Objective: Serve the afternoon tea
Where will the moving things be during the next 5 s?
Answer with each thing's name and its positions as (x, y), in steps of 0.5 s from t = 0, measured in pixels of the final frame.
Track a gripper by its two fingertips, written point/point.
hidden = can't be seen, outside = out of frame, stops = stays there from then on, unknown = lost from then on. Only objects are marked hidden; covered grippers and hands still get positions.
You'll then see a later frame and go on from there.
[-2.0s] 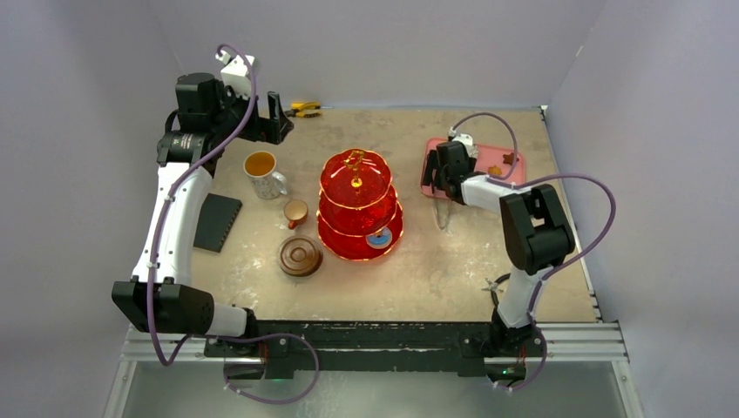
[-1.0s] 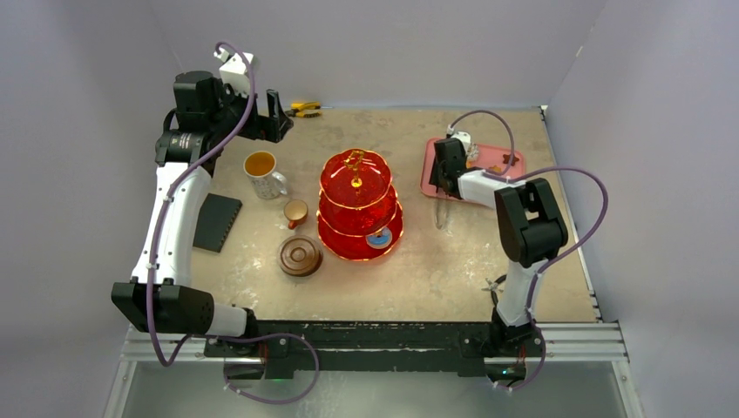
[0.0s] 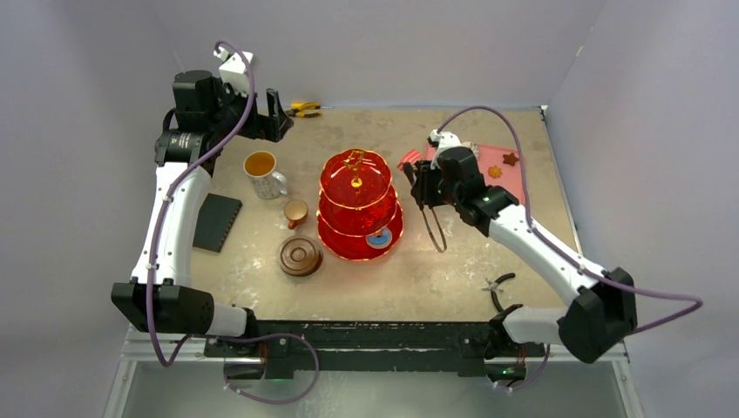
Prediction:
metal tongs with black tips: (425, 208) (423, 222) (412, 223) (400, 224) (403, 233) (435, 236) (453, 244) (455, 245) (457, 243) (464, 235) (458, 222)
pink cake slice: (410, 158) (399, 176) (389, 186) (377, 201) (371, 209) stops
robot's right gripper: (414, 191)/(424, 189) (407, 209)/(417, 207) (394, 217)/(403, 214) (391, 218)/(407, 212) (400, 225)/(412, 221) (432, 209)/(446, 208) (426, 206)/(448, 208) (437, 218)/(462, 235) (449, 222)/(462, 234) (462, 222)/(463, 223) (451, 219)/(452, 219)

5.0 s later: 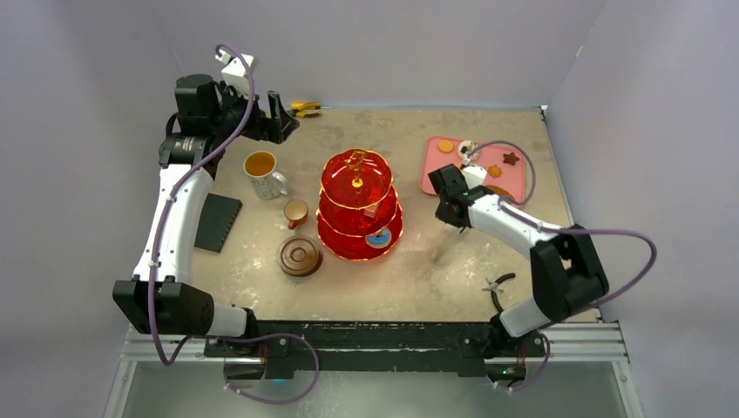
metal tongs with black tips: (457, 221) (442, 219) (446, 222) (453, 222) (458, 223) (460, 223) (459, 220) (456, 209) (455, 203) stops
robot's right gripper: (449, 216)/(449, 216) (435, 208)/(437, 208) (423, 206)/(454, 207) (429, 209)/(459, 216) (437, 196)/(467, 206) (444, 211)/(473, 221) (455, 206)/(468, 210) (452, 189)/(462, 191) (446, 187)/(470, 192) (453, 183)/(477, 190) (456, 182)/(475, 188)

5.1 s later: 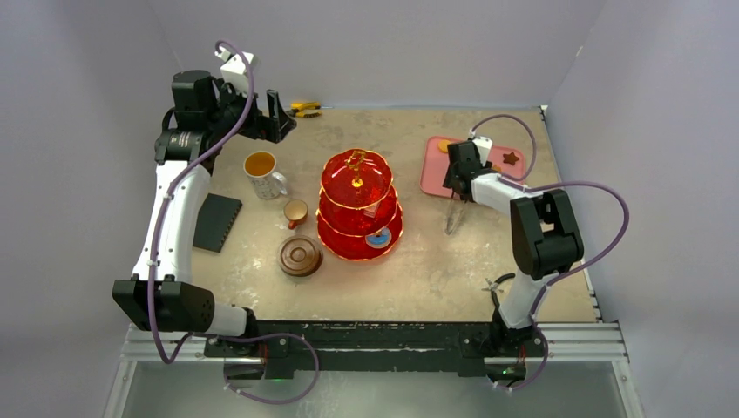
metal tongs with black tips: (457, 201) (455, 201) (450, 192) (442, 141) (434, 145) (426, 150) (424, 137) (425, 108) (422, 75) (422, 45) (430, 53)
robot's left gripper: (264, 112)/(295, 122) (265, 107)/(295, 118) (271, 104)/(299, 121) (319, 73)/(339, 117) (410, 109)/(396, 143) (425, 104)/(408, 128) (412, 105)/(408, 112) (401, 79)/(401, 83) (384, 48)/(385, 51) (374, 31)/(377, 35) (385, 47)/(387, 50)
robot's right gripper: (455, 182)/(474, 187) (452, 186)/(463, 189) (451, 183)/(453, 183) (439, 124)/(441, 125) (420, 110)/(421, 110) (405, 127)/(406, 127) (402, 124)/(406, 122) (416, 81)/(445, 73) (448, 65)/(473, 59) (438, 72)/(455, 66) (445, 51)/(455, 47)

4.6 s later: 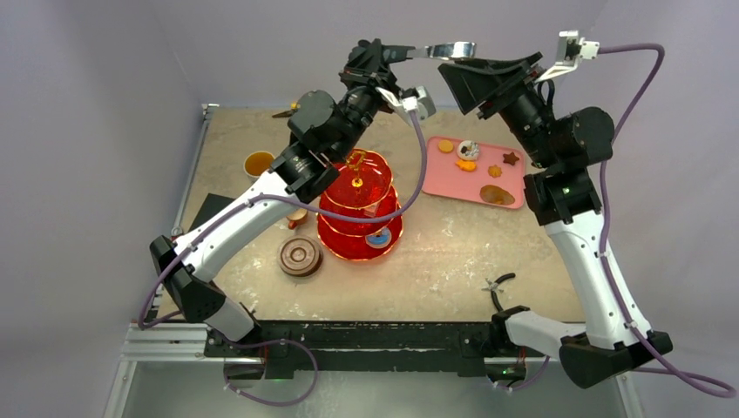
robot's left gripper: (382, 41)/(384, 44) (384, 46)/(387, 50) (383, 44)/(386, 48) (385, 53)/(388, 56) (377, 48)/(397, 84) (380, 55)/(403, 100) (389, 48)/(400, 68) (394, 63)/(399, 73) stops
robot's right gripper: (443, 63)/(457, 57) (440, 53)/(451, 47) (431, 61)/(445, 54) (441, 56)/(445, 54) (443, 57)/(443, 57) (455, 43)/(455, 43) (456, 46)/(456, 46) (441, 53)/(461, 46) (422, 78)/(447, 68) (395, 66)/(418, 60) (396, 54)/(413, 53)

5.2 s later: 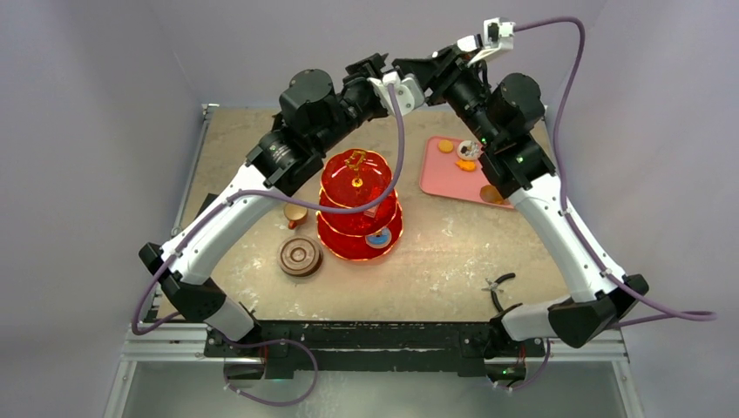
metal tongs with black tips: (423, 67) (440, 82) (456, 114) (467, 124) (475, 132) (473, 137) (474, 138) (478, 130) (447, 139) (427, 173) (417, 195)
white sprinkled donut: (468, 150) (468, 150) (468, 150) (468, 150) (468, 150) (468, 150) (468, 150) (471, 141) (436, 149) (414, 184) (405, 209)
robot's left gripper: (390, 55)/(402, 76) (375, 44)/(401, 85) (317, 31)/(357, 63) (258, 67)/(296, 80) (259, 90)/(294, 98) (262, 91)/(296, 100) (262, 93)/(296, 101) (261, 92)/(295, 101) (260, 92)/(295, 100) (299, 106)/(325, 123) (339, 121)/(354, 149)
robot's right gripper: (395, 60)/(412, 60) (417, 64)/(432, 65) (456, 105)/(474, 108) (466, 111)/(484, 115) (479, 113)/(497, 118) (473, 116)/(493, 122) (477, 118)/(489, 122) (486, 115)/(489, 116) (453, 108)/(457, 109) (436, 153)/(440, 153) (424, 171)/(427, 170)

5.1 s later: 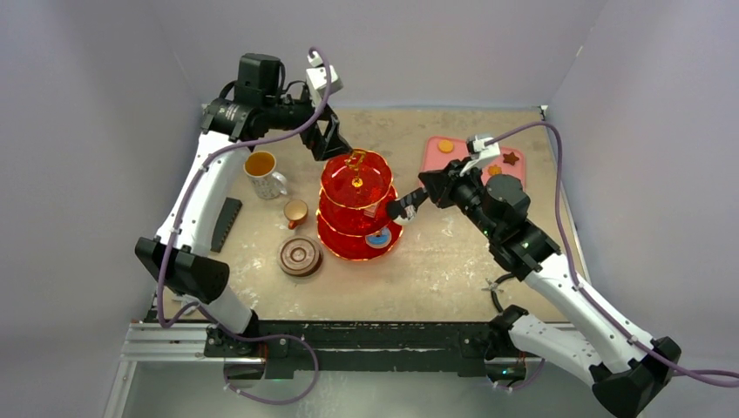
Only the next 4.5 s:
pink cake slice: (371, 209) (371, 209) (371, 209) (371, 209) (372, 207) (374, 200) (377, 194) hidden hidden hidden
red three-tier cake stand: (359, 206) (359, 206) (359, 206) (359, 206) (360, 204) (361, 199) (362, 194) (368, 195) stops
robot's left gripper: (339, 118)/(353, 149) (347, 143)/(358, 169) (370, 139)/(375, 145) (364, 140)/(382, 157) (350, 142)/(367, 156) (357, 152)/(360, 155) (364, 139)/(366, 140) (371, 139)/(373, 140) (351, 123)/(373, 130) (356, 130)/(377, 138)

